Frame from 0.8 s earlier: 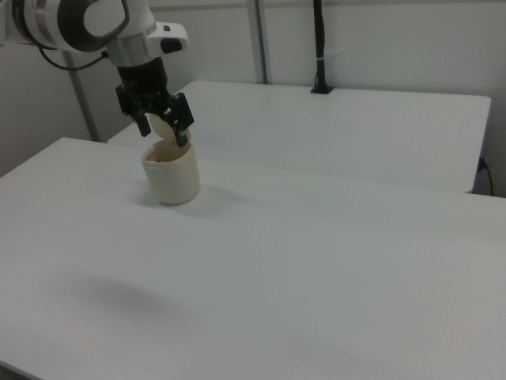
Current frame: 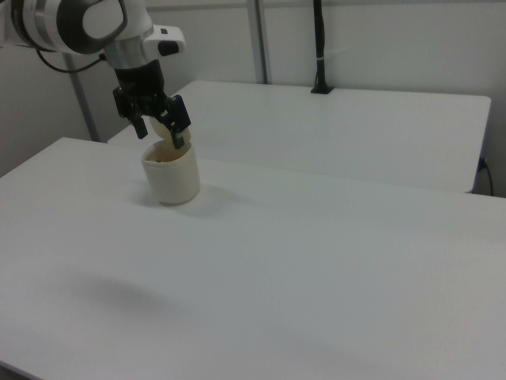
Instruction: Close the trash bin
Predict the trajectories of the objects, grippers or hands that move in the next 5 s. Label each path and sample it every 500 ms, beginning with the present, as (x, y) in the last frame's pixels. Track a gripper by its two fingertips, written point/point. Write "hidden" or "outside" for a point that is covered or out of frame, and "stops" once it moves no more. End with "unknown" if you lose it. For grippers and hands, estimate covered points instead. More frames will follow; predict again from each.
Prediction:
gripper: (180, 146)/(146, 137) (180, 146)/(146, 137) (169, 149)/(138, 140) (157, 142)/(151, 138) (156, 122)/(156, 122) (156, 106)/(156, 106) (164, 102)/(164, 102) (169, 103)/(169, 103) (168, 105)/(168, 105) stops

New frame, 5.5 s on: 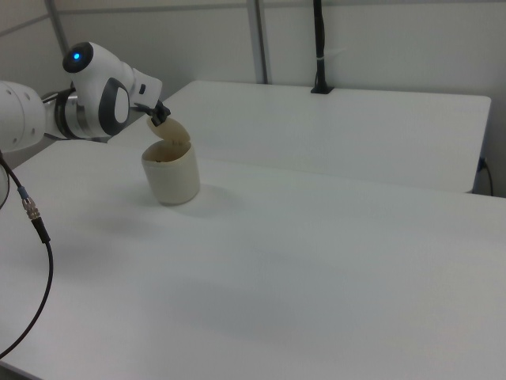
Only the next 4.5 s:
cream trash bin lid: (168, 130) (168, 136) (168, 143) (168, 148) (168, 153) stops
gripper: (168, 114)/(167, 113) (170, 125)/(170, 125) (172, 136)/(172, 136) (167, 147)/(167, 147) (167, 156)/(166, 156) (166, 158)/(166, 158) (170, 155)/(168, 151) (155, 149)/(145, 129) (134, 152)/(126, 133) (145, 149)/(121, 135)

